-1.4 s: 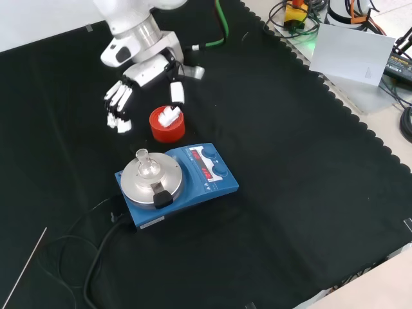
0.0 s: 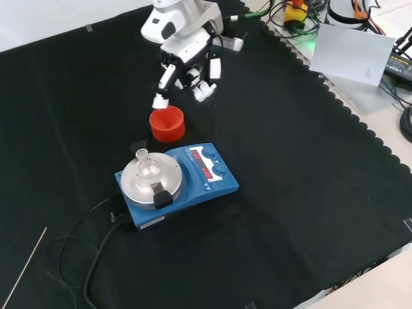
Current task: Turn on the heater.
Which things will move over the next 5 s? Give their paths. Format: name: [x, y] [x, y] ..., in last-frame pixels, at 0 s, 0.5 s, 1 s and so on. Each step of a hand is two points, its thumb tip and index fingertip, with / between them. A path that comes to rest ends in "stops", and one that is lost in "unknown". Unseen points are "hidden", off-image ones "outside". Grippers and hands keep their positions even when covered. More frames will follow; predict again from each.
white five-fingered robot hand: [199, 97]/[160, 105] [207, 93]/[181, 115] [223, 104]/[196, 135] [231, 111]/[206, 145] [236, 111]/[213, 147] [236, 113]/[213, 151] [234, 118]/[212, 154] [232, 122]/[211, 157] [237, 124]/[216, 160] [238, 125]/[218, 162] [238, 127]/[218, 164]

